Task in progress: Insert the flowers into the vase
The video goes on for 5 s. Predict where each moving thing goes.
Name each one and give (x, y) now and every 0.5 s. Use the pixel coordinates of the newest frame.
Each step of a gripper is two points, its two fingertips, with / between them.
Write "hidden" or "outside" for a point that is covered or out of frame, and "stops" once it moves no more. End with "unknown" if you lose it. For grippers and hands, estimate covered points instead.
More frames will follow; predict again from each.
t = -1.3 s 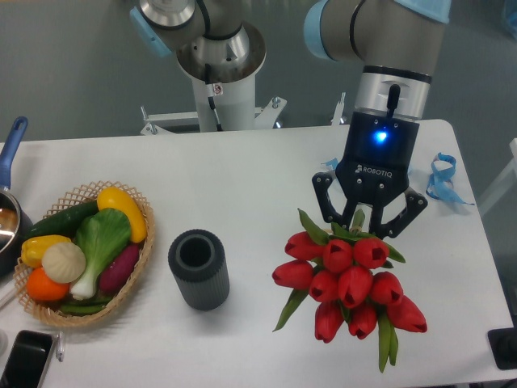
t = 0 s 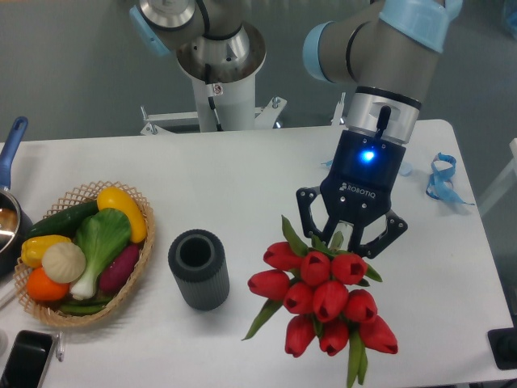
red tulip bouquet: (325, 294) (271, 265) (221, 221) (179, 205) (174, 207) (170, 209) (165, 212) (172, 229) (180, 235) (184, 237) (177, 234)
gripper: (338, 283)/(315, 275) (286, 277)/(265, 263) (234, 248)/(216, 229) (193, 235)/(179, 217) (177, 223)/(165, 204) (171, 231)/(159, 213) (173, 240)/(162, 223) (187, 259)/(176, 243) (194, 260)/(183, 243) (202, 266)/(184, 241) (216, 269)/(187, 230)

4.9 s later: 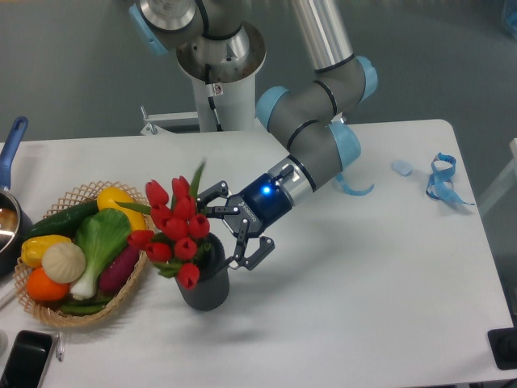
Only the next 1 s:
gripper: (216, 271)/(186, 231) (248, 261)/(216, 227) (341, 214)/(297, 195)

